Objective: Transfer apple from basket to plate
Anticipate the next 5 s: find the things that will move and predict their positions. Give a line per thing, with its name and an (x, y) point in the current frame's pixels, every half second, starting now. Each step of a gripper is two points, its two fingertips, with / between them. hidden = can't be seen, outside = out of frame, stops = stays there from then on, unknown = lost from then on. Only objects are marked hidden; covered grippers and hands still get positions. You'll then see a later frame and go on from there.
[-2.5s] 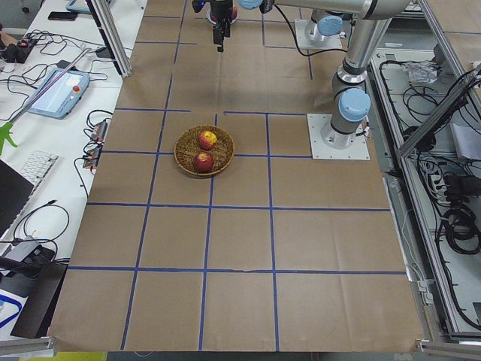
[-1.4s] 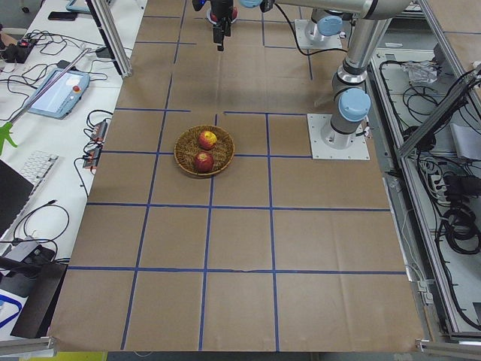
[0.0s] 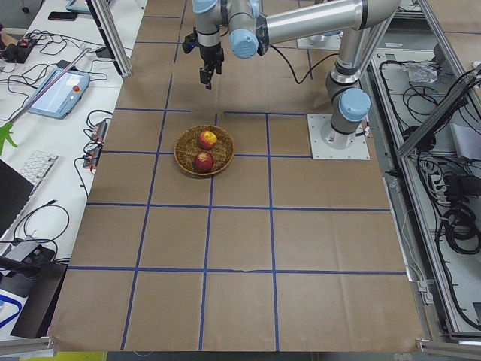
red-yellow apple: (207, 140) (207, 140) (207, 140) (207, 138) (207, 132) (210, 93) (214, 67) (216, 63) (216, 66) stops
robot's left gripper: (210, 88)/(219, 74) (209, 129)/(219, 114) (206, 145)/(215, 129) (204, 150)/(212, 135) (204, 141)/(208, 133) (203, 96)/(206, 89) (213, 72)/(215, 65) (217, 72)/(218, 65) (217, 75)/(219, 68) stops

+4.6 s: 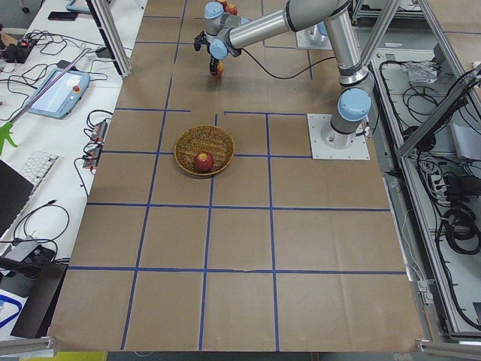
robot's left gripper: (215, 75)/(217, 69) (214, 76)/(216, 67) (212, 69)/(215, 57) (215, 58)/(218, 46) (224, 57)/(229, 44) (228, 52)/(232, 38) stops
robot's right gripper: outside outside outside outside outside (232, 8)/outside (225, 34)/(228, 23) (220, 58)/(222, 46) (216, 70)/(219, 57) (214, 78)/(217, 66) (215, 78)/(216, 69)

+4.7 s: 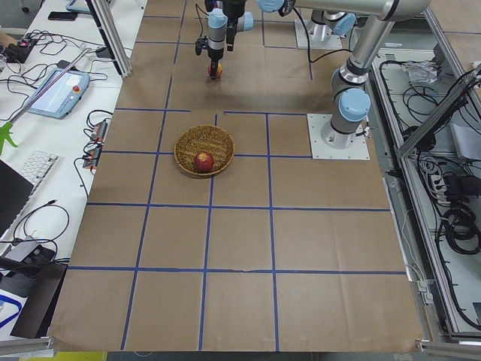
red-yellow apple: (215, 70) (214, 55) (213, 41) hidden hidden hidden hidden hidden hidden hidden hidden
robot's right gripper: (214, 79)/(217, 68) (214, 74)/(216, 67) (213, 48)/(215, 41) (220, 13)/(221, 7) outside outside (222, 4)/outside (223, 7)/(223, 1) (223, 1)/outside outside outside

